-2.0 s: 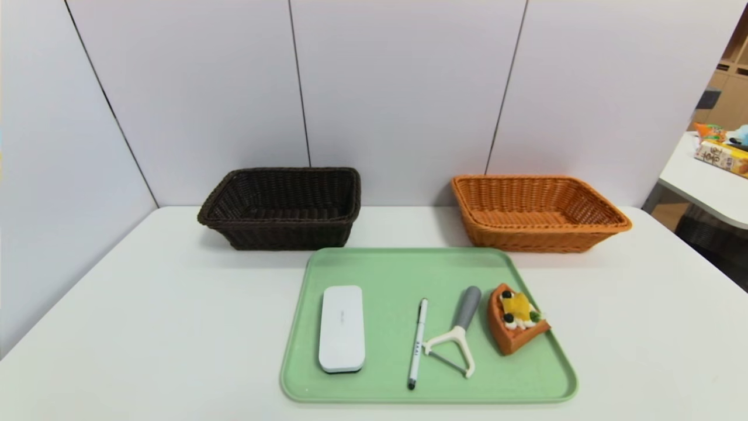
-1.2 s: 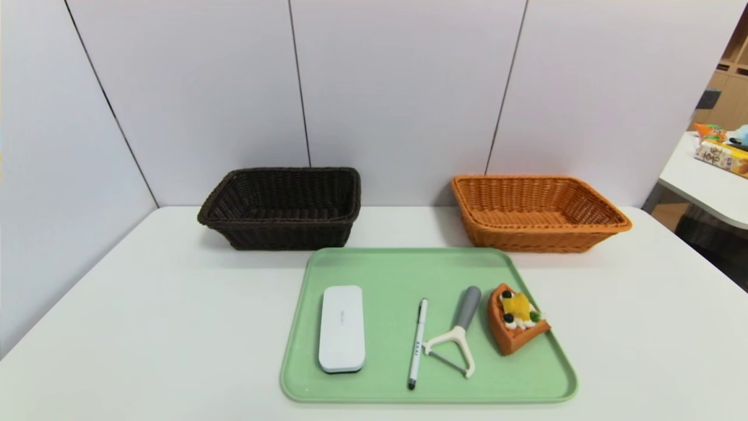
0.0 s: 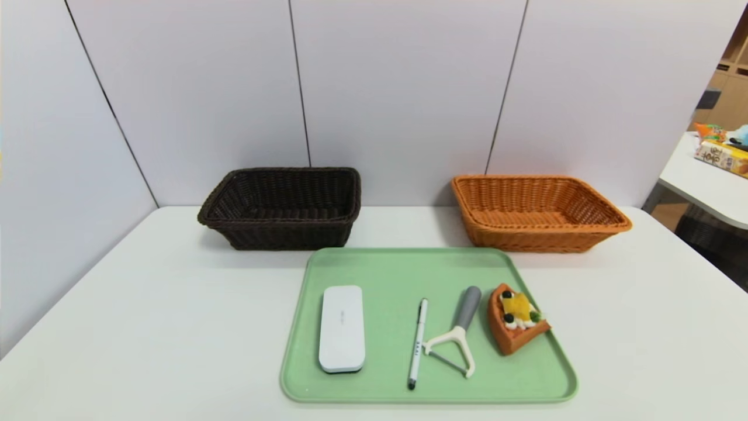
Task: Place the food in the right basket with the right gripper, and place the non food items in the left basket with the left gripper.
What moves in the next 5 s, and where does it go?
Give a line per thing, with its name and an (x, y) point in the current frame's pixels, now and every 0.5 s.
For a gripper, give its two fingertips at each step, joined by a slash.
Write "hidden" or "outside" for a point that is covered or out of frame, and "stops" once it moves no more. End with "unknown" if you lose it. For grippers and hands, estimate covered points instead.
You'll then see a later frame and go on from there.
robot's left gripper: outside outside outside (18, 314)/(88, 336) (96, 336)/(157, 354) (148, 322)/(204, 337) (162, 343)/(219, 365) (164, 359)/(223, 386) (166, 358)/(225, 386) (162, 359)/(220, 389) (160, 357)/(217, 388)
robot's right gripper: outside outside outside outside (662, 353)/(693, 288) (547, 303)/(594, 260) (521, 295)/(573, 266) (518, 299)/(578, 281) (519, 324)/(583, 308) (501, 317)/(562, 301) (514, 324)/(571, 306)

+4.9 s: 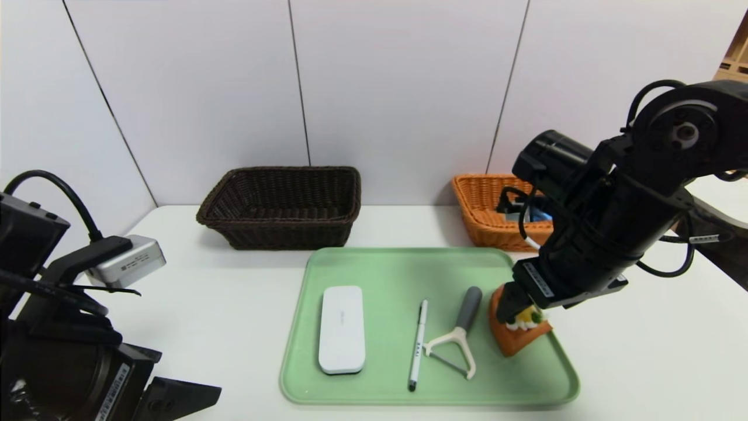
toy waffle slice with fruit: (517, 318) (517, 318) (517, 318) (517, 318) (517, 318) (517, 318) (515, 316) (522, 314) (531, 285) (534, 217) (543, 160)
robot's right gripper: (508, 322)/(566, 304) (512, 324)/(566, 304) (500, 326)/(550, 305) (492, 336)/(541, 312) (490, 340)/(538, 316) (494, 341)/(533, 319) (501, 334)/(528, 319) (512, 335)/(537, 319) (524, 307)/(549, 290) (523, 238)/(549, 222) (535, 171)/(560, 158)

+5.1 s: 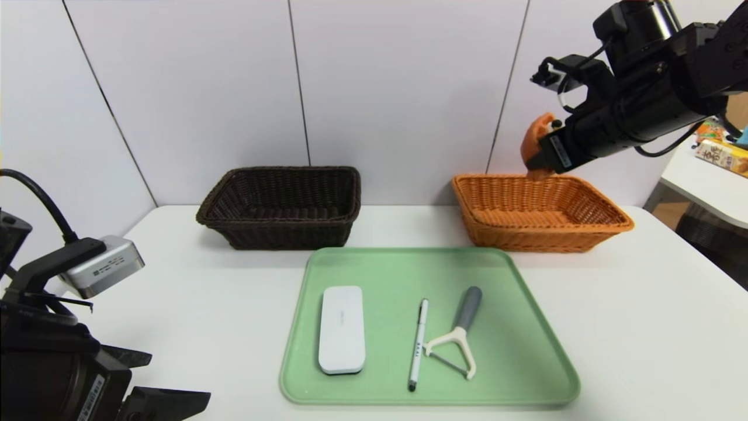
toy waffle slice with fruit: (546, 146) (542, 165) (535, 179) (532, 191) (528, 191) (526, 192) (526, 206) stops
robot's right gripper: (536, 165)/(561, 153) (532, 187)/(555, 178) (524, 193)/(546, 185) (521, 203)/(542, 195) (517, 200)/(538, 193) (512, 202)/(538, 193) (507, 203)/(543, 190) (510, 203)/(551, 189) (534, 192)/(582, 175) (583, 225)/(641, 202) (617, 312)/(678, 284)

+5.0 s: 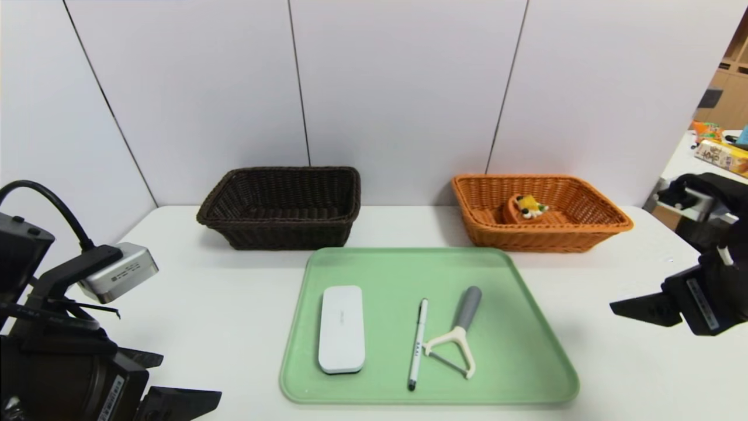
robot's left gripper: (161, 361)/(218, 393) (160, 365)/(216, 397) (158, 365)/(215, 398) (158, 365)/(215, 397) (158, 365)/(215, 397) (157, 367)/(214, 399) (157, 368)/(213, 401) stops
robot's right gripper: (617, 312)/(678, 284) (580, 352)/(639, 324) (531, 339)/(593, 318) (478, 318)/(548, 313) (464, 317)/(542, 322) (454, 293)/(528, 314) (450, 306)/(520, 329) (446, 308)/(512, 328) (449, 306)/(513, 325) (446, 313)/(510, 331) (460, 322)/(490, 329)

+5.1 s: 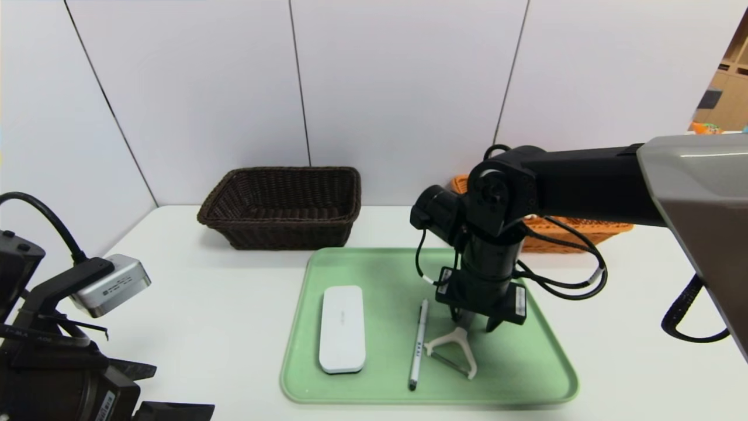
peeler with gray handle: (457, 332) (472, 334) (482, 315) (490, 276) (481, 219) (458, 172) (428, 139) (397, 130) (365, 137) (336, 147) (325, 155)
robot's right gripper: (463, 323)/(488, 329) (472, 326)/(481, 328) (480, 303)/(490, 306) (490, 269)/(500, 270) (476, 217)/(486, 218) (455, 171)/(464, 172) (426, 132)/(435, 132) (390, 127)/(398, 127) (364, 129)/(371, 127) (334, 141)/(342, 139) (314, 154)/(321, 151)

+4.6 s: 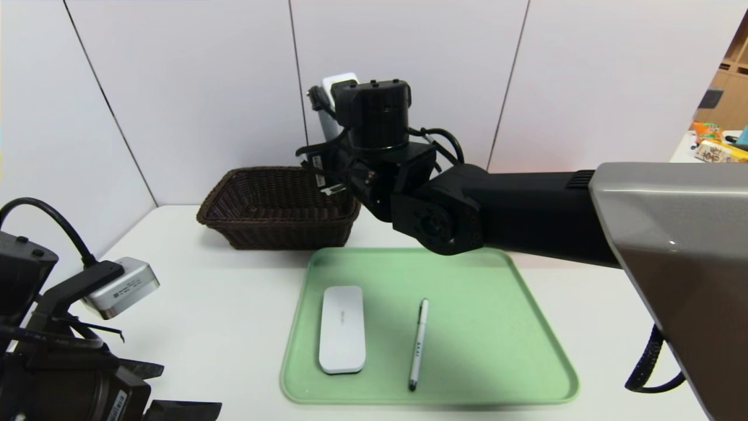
peeler with gray handle: (332, 151) (323, 156) (315, 163) (315, 175) (315, 188) (314, 199) (312, 211) (311, 219) stops
robot's left gripper: (162, 371)/(218, 404) (161, 371)/(218, 404) (160, 373)/(217, 406) (165, 367)/(221, 399) (168, 365)/(223, 397) (170, 363)/(226, 394) (170, 362)/(226, 393) (171, 360)/(227, 390) (173, 354)/(228, 385) (170, 354)/(225, 385) (167, 358)/(222, 390)
robot's right gripper: (330, 146)/(337, 143) (310, 156)/(318, 153) (312, 151)/(319, 148) (311, 161)/(318, 158) (313, 166)/(319, 163) (311, 171)/(323, 165) (301, 174)/(335, 157) (312, 149)/(359, 126) (374, 191)/(426, 158) (482, 244)/(540, 212) (528, 295)/(594, 271)

